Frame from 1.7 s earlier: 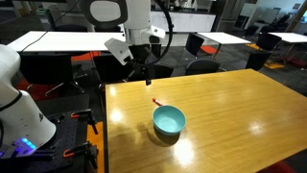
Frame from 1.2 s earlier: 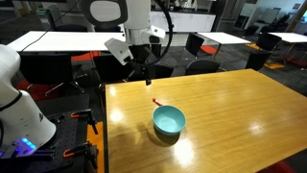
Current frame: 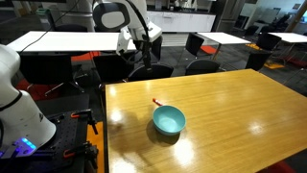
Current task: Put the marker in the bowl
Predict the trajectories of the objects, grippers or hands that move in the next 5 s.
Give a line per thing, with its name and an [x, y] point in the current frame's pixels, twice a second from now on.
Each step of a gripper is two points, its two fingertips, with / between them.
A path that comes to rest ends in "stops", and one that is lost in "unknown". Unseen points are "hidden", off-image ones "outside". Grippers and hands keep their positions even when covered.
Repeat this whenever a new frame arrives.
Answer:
gripper: [151, 71]/[149, 60] [153, 73]/[155, 62] [154, 76]/[156, 66] [152, 81]/[157, 71] [147, 84]/[153, 75] [147, 87]/[154, 78] [150, 91]/[157, 83] [153, 95]/[160, 87] [154, 98]/[162, 90] [155, 101]/[163, 93] [155, 102]/[164, 95]

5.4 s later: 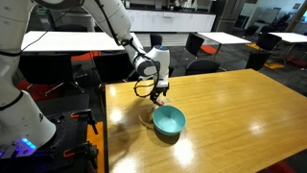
red and white marker: [159, 103] [159, 103] [160, 103] [162, 103] [164, 99] [162, 98] [162, 102] [163, 107] [163, 109] [162, 117] [170, 123]
gripper: [156, 103]/[164, 96] [156, 104]/[164, 97] [158, 104]/[162, 100] [159, 103]/[161, 102] [160, 99]/[162, 98] [158, 98]/[160, 96] [158, 101]/[160, 99] [159, 105]/[161, 103] [160, 106]/[163, 104] [158, 107]/[165, 104] [153, 106]/[168, 98]

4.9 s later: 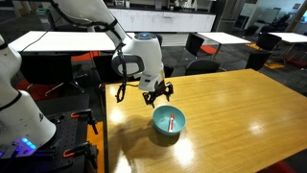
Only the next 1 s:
red and white marker: [171, 124] [166, 122] [165, 122]
gripper: [155, 107]/[167, 101] [152, 99]/[164, 90] [148, 93]/[157, 81]

